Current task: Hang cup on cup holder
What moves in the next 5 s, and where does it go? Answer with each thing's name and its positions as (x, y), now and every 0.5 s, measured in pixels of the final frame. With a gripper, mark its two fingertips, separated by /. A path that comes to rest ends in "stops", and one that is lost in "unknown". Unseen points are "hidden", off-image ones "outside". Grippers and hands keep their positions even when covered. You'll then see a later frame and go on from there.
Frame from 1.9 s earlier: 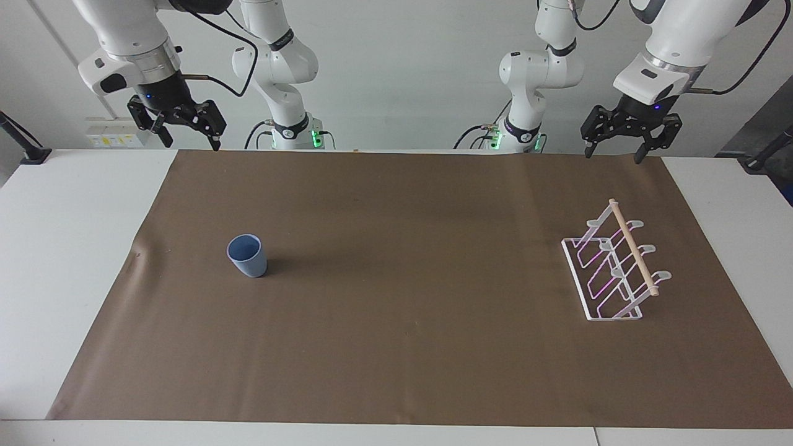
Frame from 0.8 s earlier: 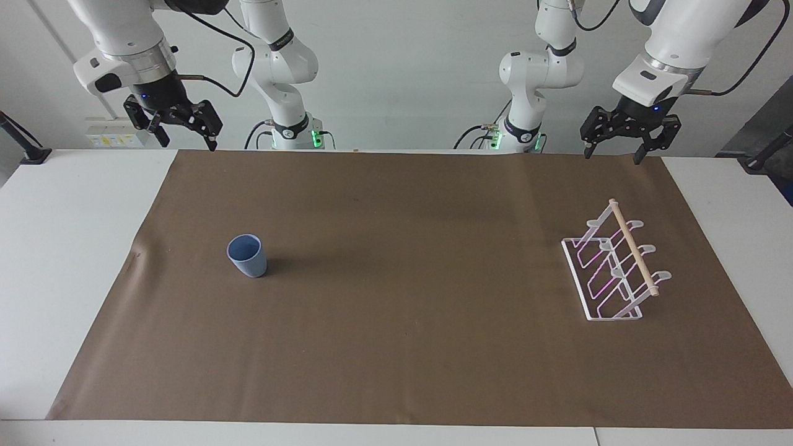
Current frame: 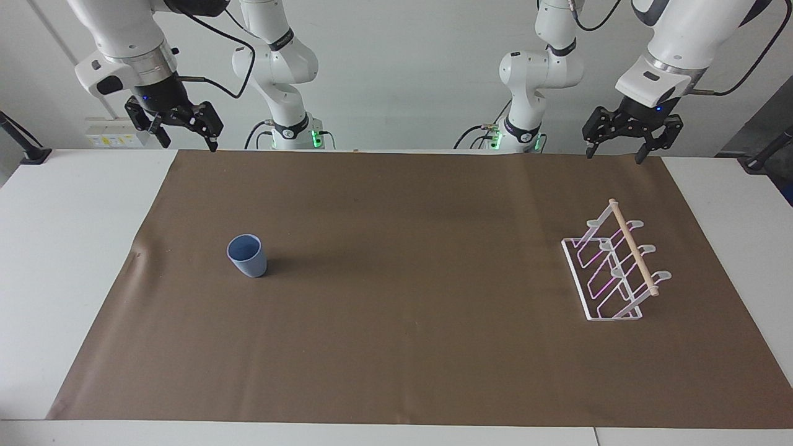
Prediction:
blue cup: (247, 255) (247, 255) (247, 255) (247, 255) (247, 255) (247, 255) (245, 254) (252, 244) (291, 219) (335, 187) (377, 167)
robot's left gripper: (598, 156)/(643, 160) (599, 156)/(644, 160) (598, 156)/(644, 160) (598, 156)/(644, 160) (598, 156)/(644, 160) (598, 156)/(644, 160) (598, 156)/(644, 160) (598, 156)/(644, 160) (598, 156)/(644, 160) (598, 156)/(644, 160) (577, 157)/(618, 158)
robot's right gripper: (169, 145)/(213, 148) (169, 159)/(213, 161) (182, 205)/(225, 203) (194, 242)/(232, 237) (204, 249)/(240, 244) (217, 250)/(237, 248) (229, 251)/(230, 251) (231, 242)/(233, 242) (269, 217)/(270, 216) (316, 193)/(317, 192) (355, 170)/(356, 169)

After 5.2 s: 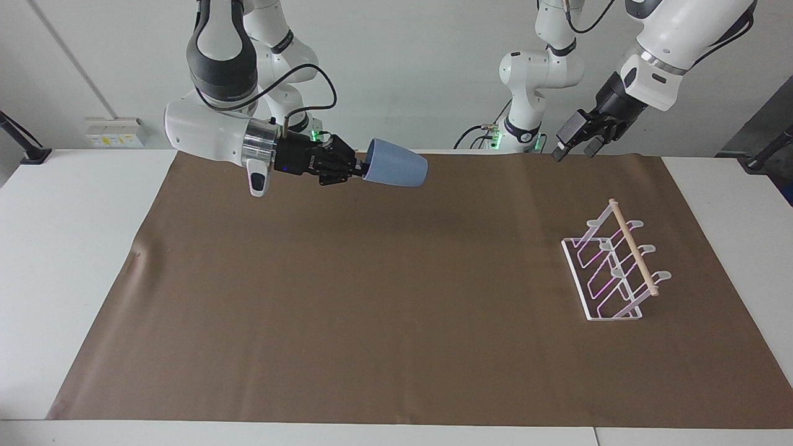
blue cup: (395, 164) (429, 162) (439, 162) (441, 162) (441, 159) (441, 159) (440, 159) (442, 159) (448, 165) (459, 173) (486, 197)
robot's left gripper: (560, 158)/(592, 155) (528, 160)/(538, 147) (502, 167)/(493, 141) (485, 185)/(470, 151) (460, 179)/(448, 144) (455, 180)/(443, 145) (453, 180)/(443, 151) (454, 180)/(444, 153) (463, 185)/(452, 159) (470, 190)/(460, 165) (496, 214)/(494, 194)
robot's right gripper: (372, 173)/(373, 172) (404, 171)/(405, 170) (416, 172)/(416, 171) (419, 166)/(420, 166) (419, 166)/(419, 166) (419, 166)/(419, 165) (419, 166)/(419, 165) (419, 167)/(420, 166) (417, 168)/(420, 161) (390, 182)/(404, 163) (330, 201)/(356, 186)

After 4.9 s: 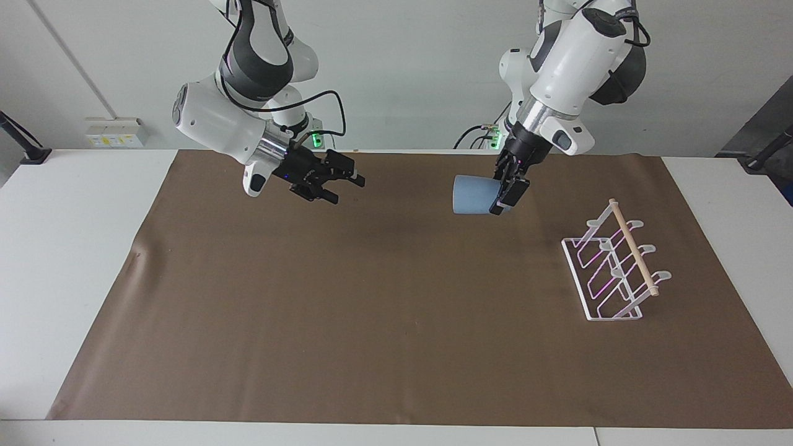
blue cup: (482, 196) (507, 205) (575, 231) (627, 256) (629, 267) (621, 272) (615, 273) (606, 282) stops
robot's left gripper: (493, 210)/(489, 189) (539, 230)/(545, 214) (601, 250)/(613, 234) (641, 266)/(659, 247) (639, 280)/(657, 261) (624, 284)/(643, 265) (621, 285)/(640, 268) (618, 285)/(642, 263) (575, 274)/(603, 253) (544, 247)/(574, 227) (555, 209)/(593, 198)
robot's right gripper: (339, 199)/(363, 183) (283, 214)/(317, 204) (230, 218)/(271, 213) (187, 175)/(230, 174) (171, 150)/(216, 151) (169, 140)/(214, 142) (168, 150)/(211, 154) (162, 155)/(205, 159) stops

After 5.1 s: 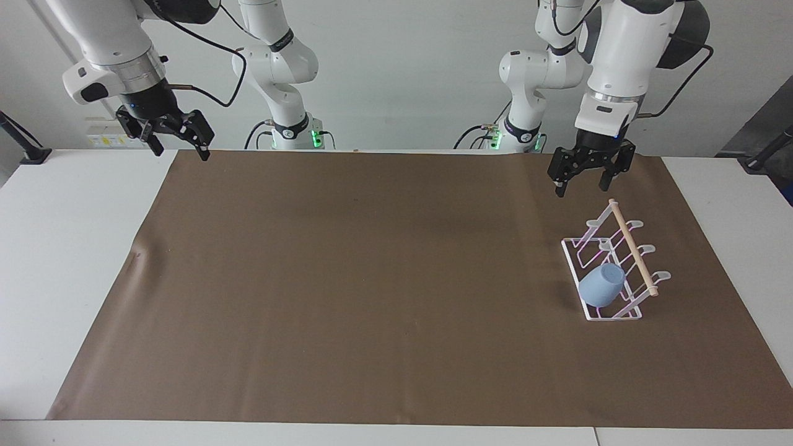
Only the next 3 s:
robot's left gripper: (559, 199)/(599, 192) (579, 173)/(624, 173) (586, 166)/(632, 168) (597, 162)/(642, 166) (605, 159)/(649, 162) (600, 159)/(644, 162) (598, 160)/(643, 163)

